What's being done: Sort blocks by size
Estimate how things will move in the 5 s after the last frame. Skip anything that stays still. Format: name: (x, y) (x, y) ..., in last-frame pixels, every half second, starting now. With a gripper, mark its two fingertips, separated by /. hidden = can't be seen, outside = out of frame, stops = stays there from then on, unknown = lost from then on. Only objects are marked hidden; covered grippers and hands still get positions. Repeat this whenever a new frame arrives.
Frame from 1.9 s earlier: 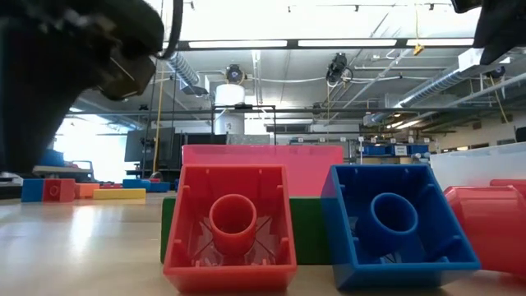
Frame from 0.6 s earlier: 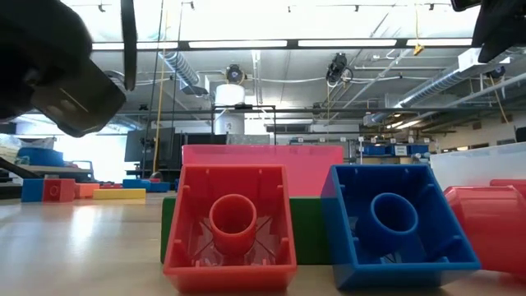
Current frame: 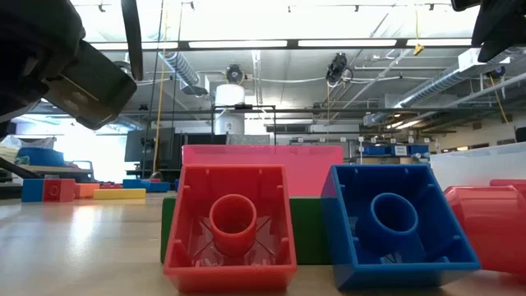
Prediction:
small orange block: hidden hidden hidden hidden hidden (50, 188) (136, 133) (216, 112) (239, 129) hidden hidden
robot's left gripper: outside outside outside outside outside outside (159, 124)/(164, 115) (233, 120)/(240, 114) (255, 147)/(261, 144) (260, 152)/(268, 149) (247, 124)/(256, 120)
robot's right gripper: (479, 46)/(484, 62) (478, 45)/(484, 62) (468, 43)/(466, 60) (486, 64)/(473, 79) (489, 68)/(476, 83) (484, 73)/(470, 85) (454, 59)/(444, 69) (421, 93)/(419, 103) (390, 91)/(395, 102) (389, 92)/(394, 103) (386, 89)/(391, 101)

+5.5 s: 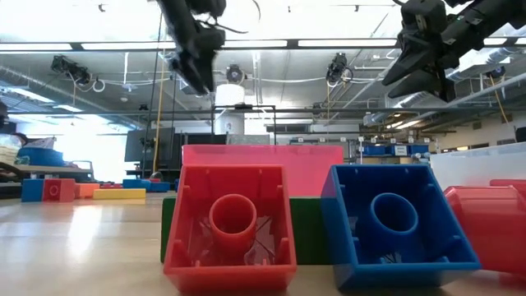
large red block with stud: (496, 227) (496, 227) (496, 227) (496, 227) (496, 227) (496, 227) (496, 227) (482, 213) (439, 168) (310, 25) (270, 19)
large blue block: (398, 227) (398, 227) (398, 227) (398, 227) (398, 227) (398, 227) (398, 227) (397, 234) (401, 241) (422, 247) (422, 247)
robot's left gripper: (200, 94)/(209, 91) (192, 48)/(204, 32) (250, 56)/(259, 30) (365, 74)/(382, 52) (420, 65)/(462, 19) outside outside outside (425, 173)/(435, 172) (318, 37)/(321, 28) (284, 30)/(283, 17)
robot's right gripper: (383, 86)/(389, 98) (391, 79)/(393, 92) (401, 71)/(399, 85) (416, 80)/(413, 94) (434, 94)/(430, 107) (431, 97)/(427, 109) (428, 98)/(424, 109) (426, 97)/(422, 108) (420, 92)/(417, 104) (403, 75)/(401, 89) (354, 19)/(351, 32)

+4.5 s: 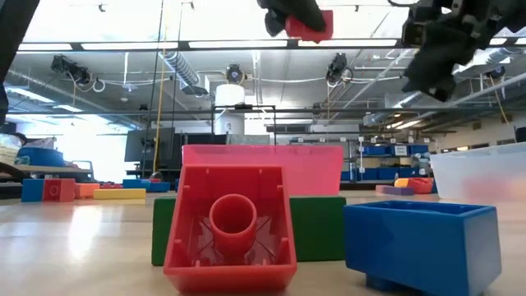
large red block with stud: (310, 25) (270, 19) (252, 42) (245, 42) (239, 42) (241, 42) (244, 39) (246, 43) (250, 44) (253, 45) (321, 62)
robot's left gripper: (318, 37)/(321, 28) (284, 30)/(283, 17) (266, 47)/(263, 32) (255, 41)/(250, 25) (255, 42)/(250, 27) (258, 44)/(254, 29) (260, 45)/(255, 31) (260, 48)/(257, 35) (259, 33)/(254, 18) (268, 45)/(264, 25) (269, 61)/(271, 46)
robot's right gripper: (403, 75)/(401, 89) (354, 19)/(351, 32) (285, 34)/(286, 38) (256, 41)/(257, 41) (252, 42)/(252, 43) (252, 42)/(252, 42) (256, 36)/(257, 36) (256, 32)/(257, 31) (253, 27)/(253, 27) (257, 36)/(257, 36) (318, 54)/(318, 54)

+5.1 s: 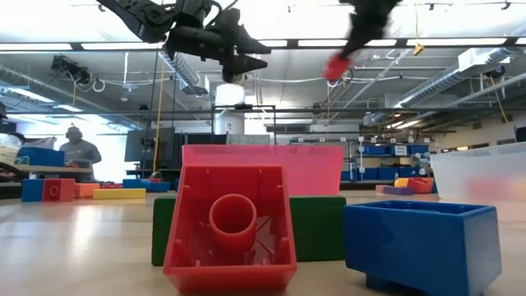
large red block with stud: (338, 67) (487, 108) (521, 133) hidden hidden hidden hidden hidden hidden hidden hidden
large blue block: (422, 247) (422, 247) (422, 247) (422, 247) (422, 247) (422, 247) (422, 247) (422, 247) (428, 247) (450, 249) (450, 249)
large green block: (249, 230) (249, 230) (249, 230) (249, 230) (249, 230) (249, 230) (249, 230) (249, 230) (257, 232) (288, 237) (288, 237)
robot's left gripper: (267, 65)/(271, 52) (263, 70)/(269, 61) (258, 68)/(264, 64) (244, 56)/(253, 52) (238, 35)/(251, 25) (233, 15)/outside outside outside outside outside outside
robot's right gripper: (345, 61)/(345, 61) (490, 100)/(490, 100) (524, 122)/outside (440, 100)/(444, 104) (399, 40)/(398, 51) (391, 21)/(375, 45) (373, 41)/(357, 60) (291, 82)/(287, 98) (269, 187)/(266, 188) (357, 220)/(331, 208) (343, 247)/(330, 236)

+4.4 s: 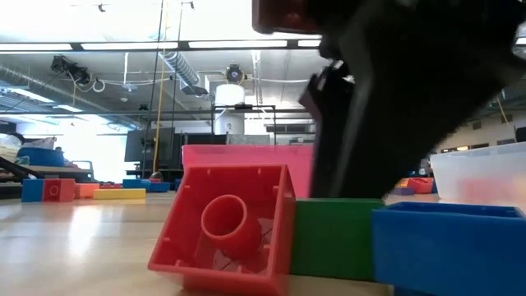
robot's left gripper: outside outside outside outside outside (168, 14)/outside (170, 20)/outside stops
robot's right gripper: (346, 214)/(321, 205) (341, 238)/(324, 227) (319, 246)/(315, 241) (287, 103)/(289, 113) (274, 63)/(280, 71) (297, 164)/(300, 166) (288, 129)/(297, 140) (356, 103)/(371, 107) (397, 157)/(417, 158) (413, 193)/(433, 190) (416, 194)/(428, 193)

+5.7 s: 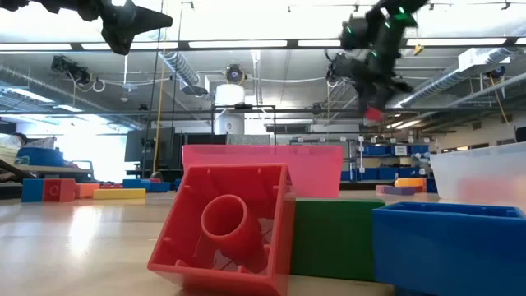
small red block: (374, 114) (307, 107) hidden hidden hidden hidden hidden hidden hidden hidden hidden
long yellow block: (119, 194) (119, 194) (119, 194) (119, 194) (119, 194) (119, 194) (119, 194) (120, 191) (121, 187) (122, 182) (157, 132)
robot's left gripper: (173, 21)/outside (172, 23)/outside (171, 28)/outside (174, 25)/outside (187, 18)/outside (175, 36)/(179, 19) (155, 118)/(157, 116) (156, 169)/(156, 170) (119, 199)/(118, 201) (120, 196)/(121, 197) (150, 141)/(154, 139)
robot's right gripper: (359, 115)/(368, 118) (285, 120)/(293, 122) (282, 166)/(292, 168) (301, 110)/(311, 114) (343, 70)/(357, 76) (387, 77)/(408, 90) (393, 76)/(417, 91) (389, 72)/(412, 88) (389, 71)/(413, 87) (385, 76)/(405, 90) (420, 80)/(431, 91)

